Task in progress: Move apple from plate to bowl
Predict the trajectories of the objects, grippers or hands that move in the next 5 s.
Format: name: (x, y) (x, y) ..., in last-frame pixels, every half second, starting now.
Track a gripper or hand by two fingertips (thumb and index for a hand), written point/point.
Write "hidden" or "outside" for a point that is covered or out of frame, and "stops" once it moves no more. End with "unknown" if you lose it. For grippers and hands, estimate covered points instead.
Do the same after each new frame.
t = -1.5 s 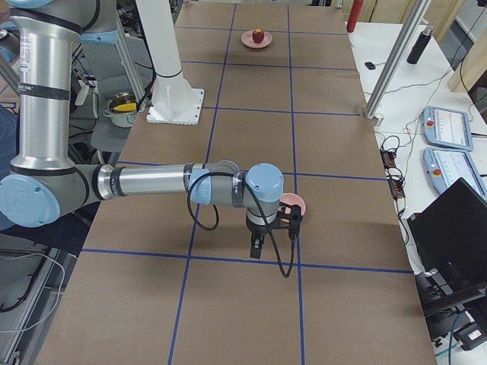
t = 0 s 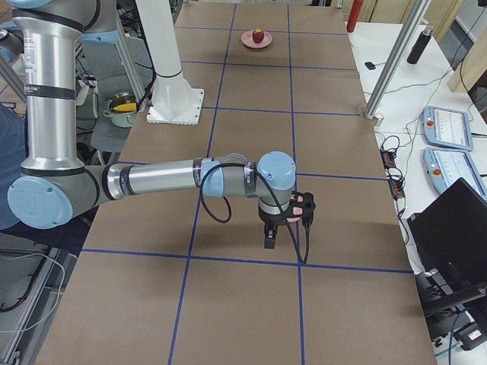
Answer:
pink bowl: (291, 207) (290, 207) (289, 208) (288, 208) (290, 209) (293, 201) (298, 192) (302, 182) (304, 158) (305, 129) (302, 121)
robot's left gripper: outside/(272, 2) outside/(276, 1) outside/(278, 3) outside/(280, 3) outside/(281, 3) outside/(281, 3) outside/(281, 3) outside/(281, 4) (279, 8)/(280, 13) (265, 17)/(266, 24) (260, 23)/(262, 30)
robot's right gripper: (272, 216)/(269, 243) (282, 209)/(281, 236) (289, 205)/(293, 230) (292, 198)/(297, 220) (286, 203)/(291, 224) (284, 209)/(288, 228) (285, 220)/(286, 222) (297, 201)/(297, 201) (304, 164)/(304, 165) (301, 139)/(301, 140) (299, 129)/(299, 130)

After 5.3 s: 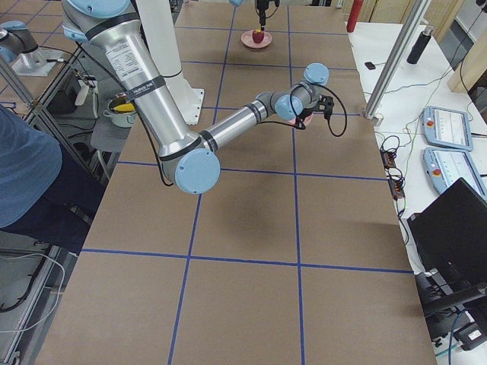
red apple: (258, 36) (258, 36) (258, 36) (258, 35) (257, 31) (258, 27) (260, 27) (262, 31) (264, 35) (268, 47) (273, 66)
pink bowl: (301, 116) (298, 111) (296, 107) (295, 104) (291, 102) (288, 99) (286, 99) (285, 102) (284, 105) stops
human hand: outside outside outside (52, 184)/(45, 190) (17, 183)/(12, 188) (17, 145)/(25, 146) (19, 120)/(35, 119) (25, 116)/(38, 117) (30, 113)/(41, 116) (33, 111)/(43, 115) (35, 111)/(44, 115)
robot's left gripper: (259, 26)/(261, 32) (258, 29)/(258, 36) (257, 33)/(257, 40) (256, 35)/(256, 41) (255, 30)/(256, 35) (257, 24)/(258, 30) (258, 24)/(259, 31) (260, 24)/(262, 31) (263, 28)/(266, 35) (263, 51)/(266, 58) (272, 72)/(276, 79)
robot's right gripper: (296, 126)/(296, 126) (293, 119)/(293, 120) (292, 116)/(292, 117) (291, 115)/(291, 115) (288, 111)/(288, 112) (286, 106)/(286, 107) (285, 107)/(285, 107) (283, 110)/(283, 111) (286, 105)/(287, 114) (302, 97)/(302, 112) (306, 119)/(307, 135)

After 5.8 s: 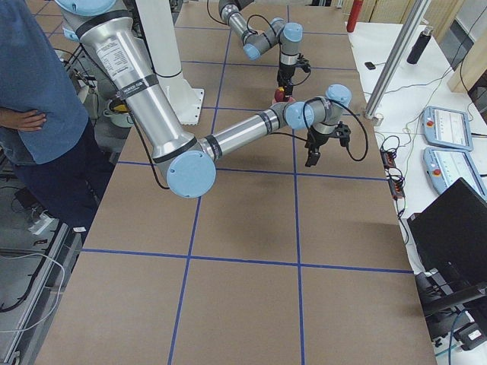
robot's left gripper: (279, 93)/(284, 101) (279, 97)/(283, 105) (280, 100)/(286, 108) (284, 87)/(289, 95) (283, 46)/(284, 55) (283, 15)/(284, 24) (286, 0)/(285, 8) outside outside stops
robot's right gripper: (306, 147)/(307, 165) (306, 156)/(308, 173) (303, 161)/(305, 178) (302, 176)/(304, 195) (295, 208)/(297, 230) (286, 225)/(287, 249) (284, 229)/(285, 254) (277, 235)/(277, 261) (279, 222)/(278, 246) (277, 221)/(276, 246) (277, 218)/(276, 243)

